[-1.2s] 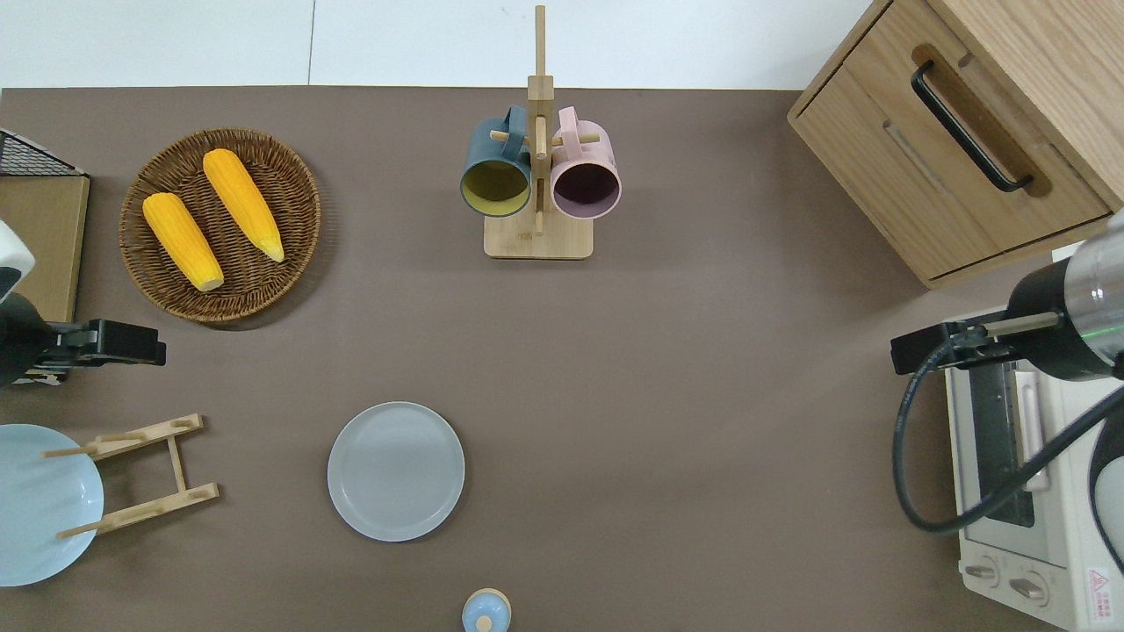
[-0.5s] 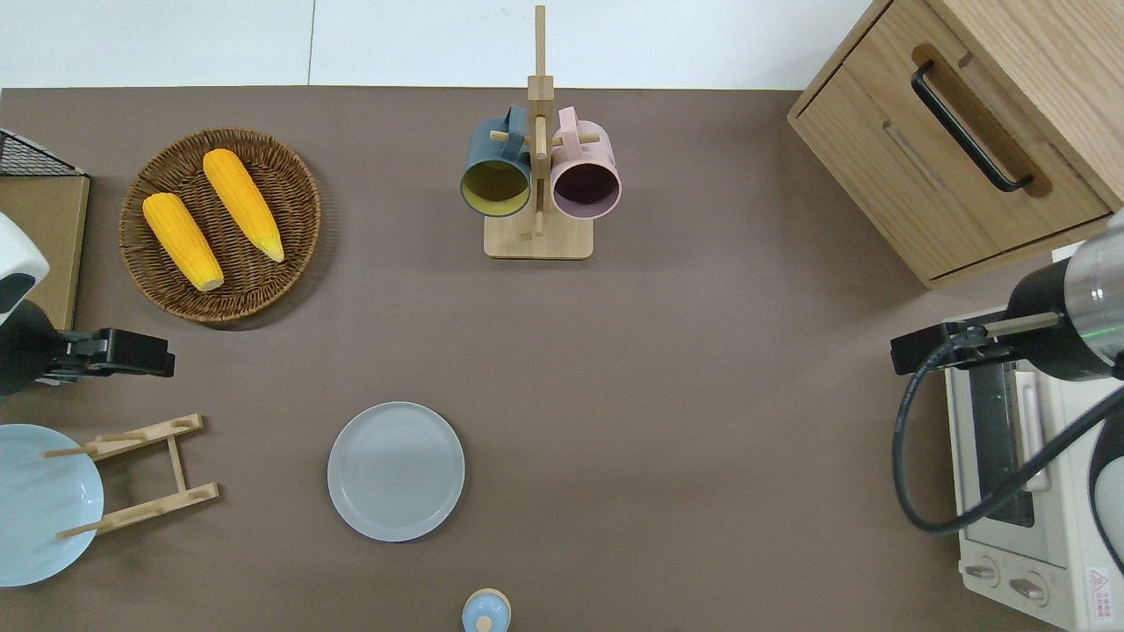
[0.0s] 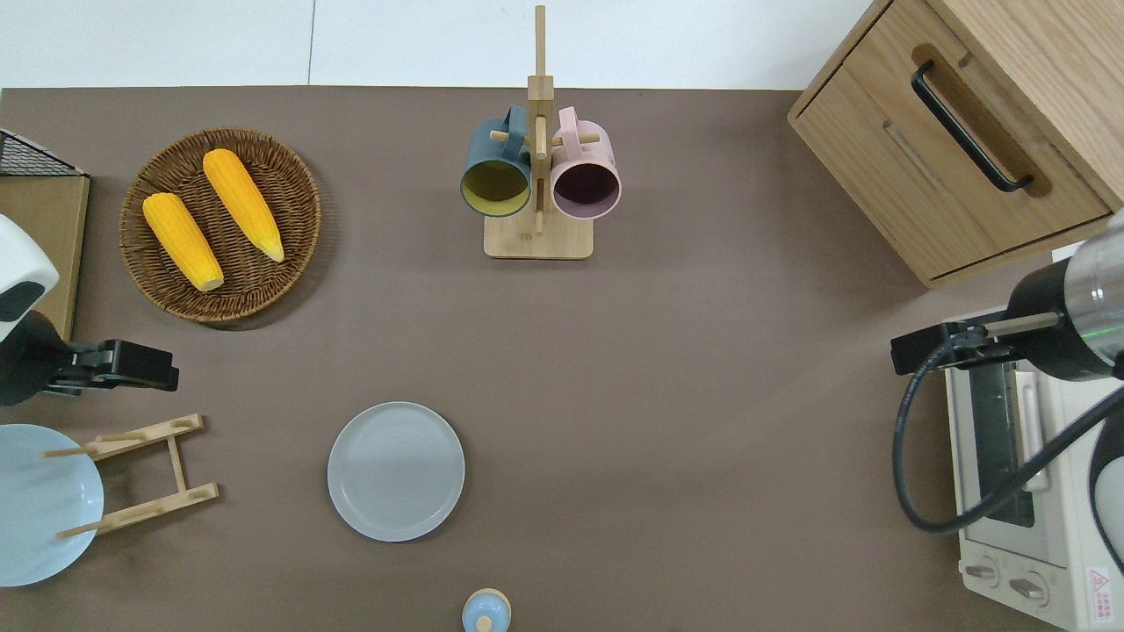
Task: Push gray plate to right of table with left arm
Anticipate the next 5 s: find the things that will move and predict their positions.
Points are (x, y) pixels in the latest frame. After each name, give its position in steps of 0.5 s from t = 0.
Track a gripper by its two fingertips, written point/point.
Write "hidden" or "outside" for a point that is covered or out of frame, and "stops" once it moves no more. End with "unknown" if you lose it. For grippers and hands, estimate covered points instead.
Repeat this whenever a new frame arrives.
gray plate: (397, 470) (397, 470) (397, 470) (397, 470) (396, 467) (395, 462) (394, 457) (424, 447) (531, 432) (615, 430) (694, 427)
left gripper: (177, 370)/(176, 388) (180, 376)/(179, 394) (264, 396)/(262, 415) (326, 427)/(324, 443) (342, 436)/(341, 453) (349, 440)/(347, 457) (356, 444)/(354, 461) (387, 440)/(386, 457) (502, 426)/(502, 444) (590, 425)/(592, 442) (674, 425)/(676, 442)

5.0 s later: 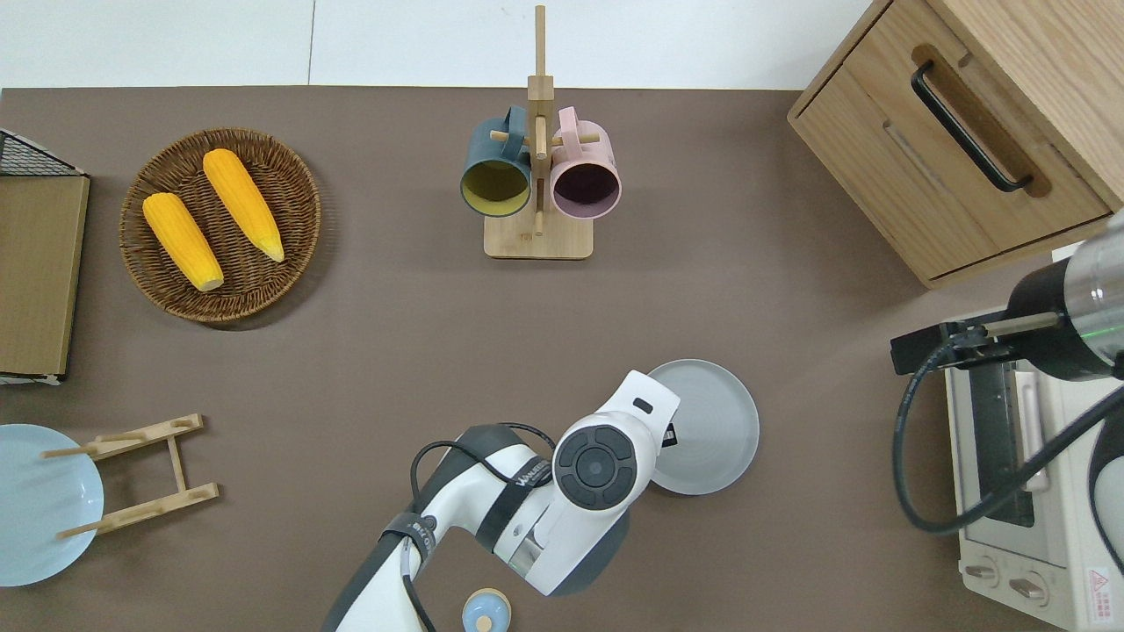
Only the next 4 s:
gray plate: (694, 427) (704, 428) (715, 429) stops
left gripper: (674, 425)/(676, 442) (682, 419)/(684, 437) (689, 414)/(691, 431) (675, 404)/(677, 422) (574, 378)/(575, 398) (474, 354)/(474, 375) (392, 346)/(390, 371) (311, 338)/(307, 366) (262, 334)/(256, 363)

